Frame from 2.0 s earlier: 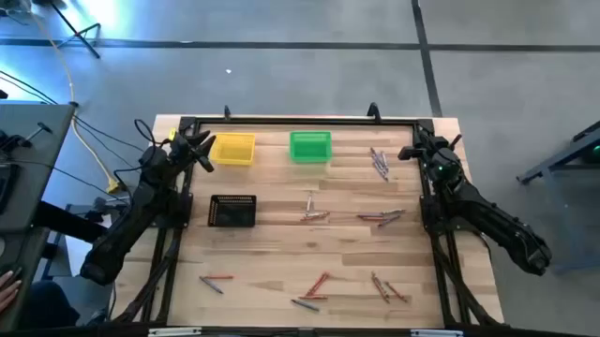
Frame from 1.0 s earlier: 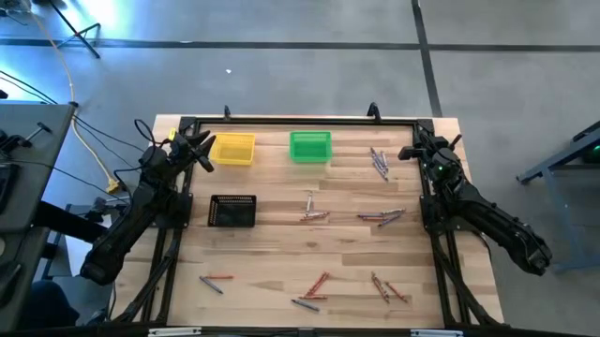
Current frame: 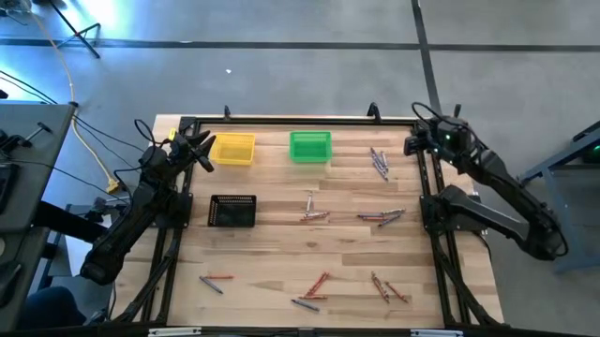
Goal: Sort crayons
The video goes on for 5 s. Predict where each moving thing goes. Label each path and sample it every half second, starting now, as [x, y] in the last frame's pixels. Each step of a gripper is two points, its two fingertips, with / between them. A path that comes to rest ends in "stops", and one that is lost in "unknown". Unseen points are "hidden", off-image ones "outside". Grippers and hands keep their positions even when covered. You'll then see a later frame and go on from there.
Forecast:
robot's right gripper: [409, 134]/[413, 132] [394, 160]/[398, 159] [387, 157]/[391, 155] [381, 155]/[386, 153] [382, 156]/[387, 155] [382, 158]/[387, 157] [383, 158]/[387, 157] [382, 160]/[386, 158] [383, 160]/[383, 159] [382, 157]/[382, 157] [349, 141]/[350, 141]

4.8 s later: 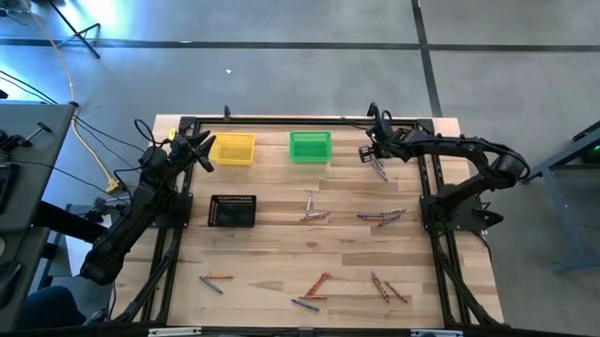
gray crayon: [380, 153] hidden hidden hidden hidden hidden [310, 141] stops
robot's right gripper: [374, 149]/[374, 149] [331, 129]/[331, 129] [320, 131]/[321, 131] [304, 135]/[305, 135] [305, 139]/[308, 137] [330, 142]/[334, 138] [382, 152]/[388, 148] [380, 157]/[385, 154] stops

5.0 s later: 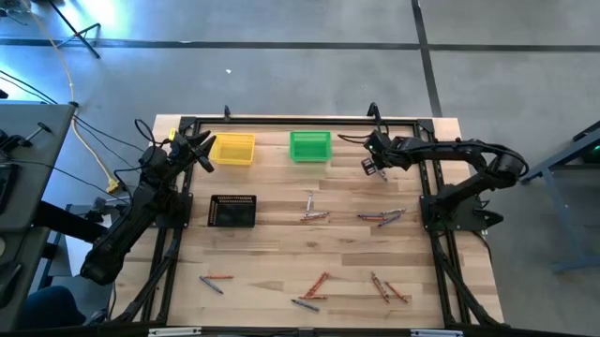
lavender crayon: [381, 172] [377, 173] [372, 176] [365, 179] [360, 182] stops
robot's right gripper: [379, 160]/[384, 158] [379, 162]/[384, 160] [378, 161]/[382, 160] [375, 157]/[375, 157] [368, 152]/[368, 152] [359, 152]/[363, 151] [362, 155]/[368, 152] [357, 155]/[362, 151] [361, 157]/[366, 154] [363, 156]/[364, 156] [361, 148]/[361, 148]

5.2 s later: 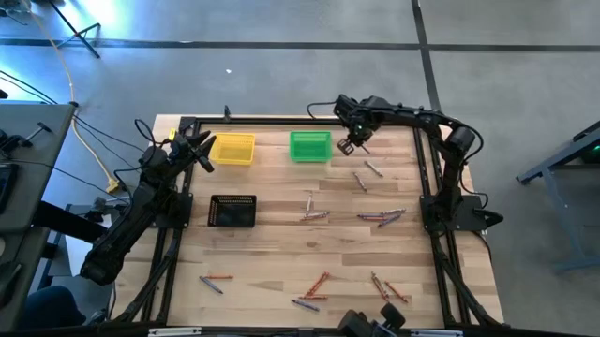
blue-gray crayon: [362, 146] hidden hidden hidden hidden hidden [269, 132] [264, 137] [260, 146] [256, 154] [256, 155]
robot's left gripper: [211, 133]/[216, 136] [211, 133]/[216, 136] [211, 133]/[216, 136] [211, 133]/[216, 136] [214, 133]/[217, 136] [223, 143]/[224, 147] [241, 148]/[243, 152] [259, 150]/[261, 155] [260, 148]/[262, 154] [261, 152]/[263, 158] [263, 156]/[265, 163]
robot's right gripper: [356, 142]/[357, 142] [308, 124]/[309, 123] [281, 138]/[281, 137] [278, 140]/[279, 139] [277, 140]/[278, 139] [274, 142]/[275, 142] [271, 134]/[271, 133] [264, 140]/[264, 140] [261, 147]/[261, 146] [257, 156]/[257, 155] [256, 157]/[256, 156]

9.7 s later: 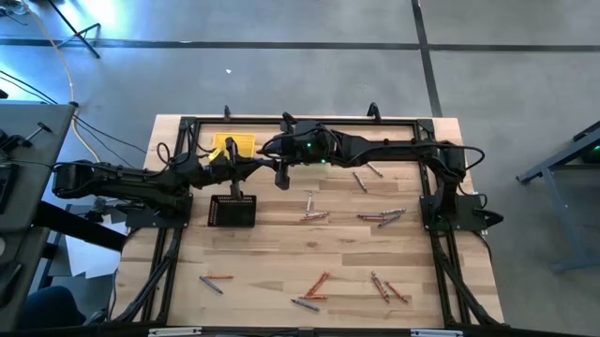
blue-gray crayon: [259, 160] [259, 161] [260, 163] [269, 183] [275, 195] [276, 195] [276, 194] [276, 193] [277, 191] hidden hidden
robot's left gripper: [264, 161]/[264, 162] [264, 162]/[264, 162] [263, 158]/[264, 165] [264, 159]/[265, 160] [266, 171]/[267, 174] [272, 184]/[273, 188] [275, 192]/[276, 195] [274, 194]/[274, 195] [280, 183]/[280, 183] [250, 140]/[250, 140] [234, 136]/[234, 136]
robot's right gripper: [258, 161]/[259, 154] [258, 161]/[259, 154] [258, 162]/[259, 154] [265, 155]/[266, 155] [319, 170]/[319, 170] [334, 174]/[334, 174] [357, 157]/[357, 157] [372, 146]/[372, 146] [374, 145]/[375, 145] stops

